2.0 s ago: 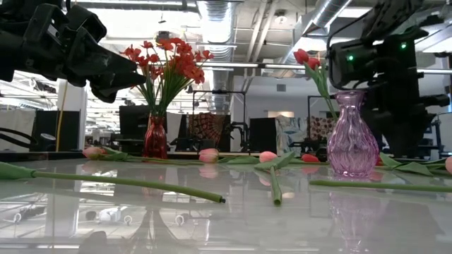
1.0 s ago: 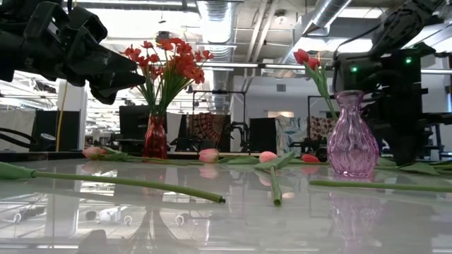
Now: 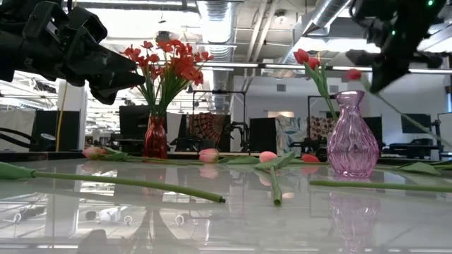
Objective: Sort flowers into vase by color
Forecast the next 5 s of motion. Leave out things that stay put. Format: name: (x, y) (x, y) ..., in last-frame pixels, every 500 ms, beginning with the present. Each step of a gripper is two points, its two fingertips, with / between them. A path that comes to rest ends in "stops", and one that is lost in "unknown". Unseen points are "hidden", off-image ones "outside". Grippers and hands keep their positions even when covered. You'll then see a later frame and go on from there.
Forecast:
small red tulip: (381, 97) (345, 40) (335, 44) (334, 47) (332, 49) (330, 52) (328, 56) (328, 59) (336, 66) (338, 71) (338, 75)
robot's right gripper: (373, 93)/(374, 93) (340, 35)/(341, 35) (333, 42)/(333, 43) (331, 48)/(332, 48) (329, 50)/(330, 50) (327, 55)/(327, 55) (325, 54)/(326, 54) (326, 60)/(327, 60) (336, 68)/(336, 68) (334, 73)/(337, 73) (333, 77)/(340, 78)

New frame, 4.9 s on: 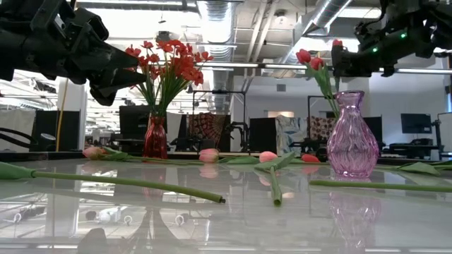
red tulip with leaves: (124, 156) (124, 156) (124, 156) (124, 156) (124, 156) (124, 156) (124, 156) (124, 156) (99, 153) (122, 134) (158, 112)
pink tulip: (116, 156) (116, 156) (116, 156) (116, 156) (116, 156) (116, 156) (116, 156) (116, 156) (86, 155) (97, 150) (120, 145)
robot's left gripper: (146, 78)/(140, 64) (145, 79)/(138, 66) (144, 85)/(137, 72) (150, 69)/(145, 58) (134, 81)/(128, 75) (173, 135)/(164, 137) (181, 158)/(175, 159) (177, 165)/(173, 166) (170, 160)/(170, 160) (184, 88)/(184, 88) (195, 5)/(195, 5)
robot's right gripper: (333, 75)/(339, 76) (341, 89)/(353, 90) (343, 87)/(352, 96) (347, 75)/(353, 88) (335, 64)/(337, 77) (327, 84)/(330, 94) (327, 88)/(329, 97) (321, 87)/(325, 97) (322, 87)/(325, 97) (316, 84)/(321, 94) (316, 83)/(320, 93)

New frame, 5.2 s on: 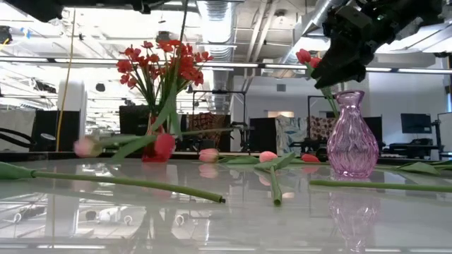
red tulip with leaves: (169, 104) (172, 82) (175, 64) (171, 62) (174, 66) (172, 62) hidden hidden hidden (347, 30) (347, 30)
pink tulip: (127, 143) (121, 153) (119, 159) stops
robot's left gripper: outside outside outside outside outside outside (191, 8)/outside (180, 5)/outside (180, 13)/outside (181, 17)/outside (180, 20)/(179, 0)
robot's right gripper: (311, 78)/(315, 89) (296, 29)/(293, 49) outside (206, 37)/(198, 3) (184, 42)/(175, 13) (181, 35)/(179, 29) (187, 22)/(187, 22) outside (335, 3)/(335, 3) (342, 48)/(343, 48) (343, 52)/(343, 52)

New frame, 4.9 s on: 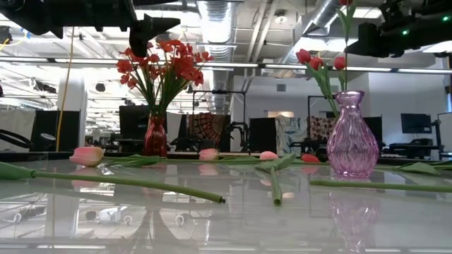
red tulip with leaves: (347, 30) (349, 32) (348, 37) (348, 45) (352, 55) (359, 67) (360, 69) stops
robot's left gripper: (180, 20)/outside (180, 25)/(179, 5) (180, 26)/(179, 6) (180, 26)/(179, 6) (180, 26)/(179, 6) (180, 25)/(179, 5) (180, 25)/(179, 5) (180, 25)/(179, 5) (180, 26)/(179, 6) (179, 39)/(178, 21) (178, 34)/(174, 16)
robot's right gripper: (343, 52)/(343, 52) (344, 55)/(344, 55) (344, 61)/(344, 61) (345, 72)/(345, 72) (346, 78)/(346, 78) (343, 84)/(348, 86) (344, 93)/(354, 96) (352, 91)/(361, 95) (346, 109)/(355, 114) (343, 110)/(352, 115) (360, 112)/(367, 116)

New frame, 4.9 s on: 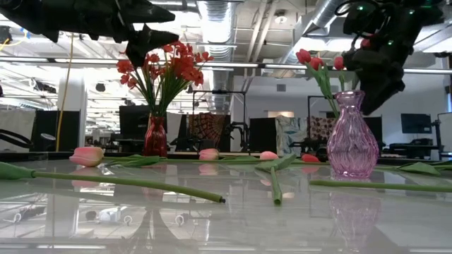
robot's left gripper: (178, 37)/(175, 19) (178, 18)/(174, 2) (226, 43)/(231, 36) (278, 85)/(291, 88) (274, 122)/(283, 126) (263, 136)/(271, 139) (260, 153)/(266, 157) (257, 152)/(263, 154) (268, 123)/(273, 122) (254, 11)/(257, 5) outside
robot's right gripper: (359, 112)/(366, 116) (360, 108)/(367, 114) (357, 100)/(363, 107) (356, 104)/(359, 110) (357, 103)/(358, 109) (354, 103)/(356, 109) (352, 102)/(354, 108) (353, 102)/(355, 108) (333, 72)/(334, 81) (299, 19)/(298, 32) (246, 91)/(249, 92)

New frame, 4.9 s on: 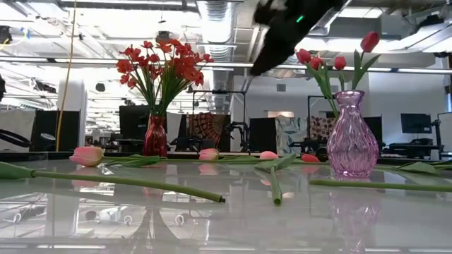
red tulip with leaves: (277, 159) (277, 159) (277, 159) (277, 159) (279, 159) (273, 141) (280, 117) (298, 92) (306, 62) (295, 38) (287, 27)
robot's left gripper: outside outside outside outside outside outside outside outside (177, 3)/outside outside (231, 19)/outside
robot's right gripper: (251, 76)/(253, 78) (254, 138)/(253, 137) (256, 151)/(256, 150) (262, 166)/(262, 164) (266, 166)/(266, 165) (256, 143)/(256, 143) (267, 133)/(267, 133) (266, 94)/(266, 94) (294, 62)/(294, 62) (300, 37)/(299, 36) (258, 15)/(257, 14)

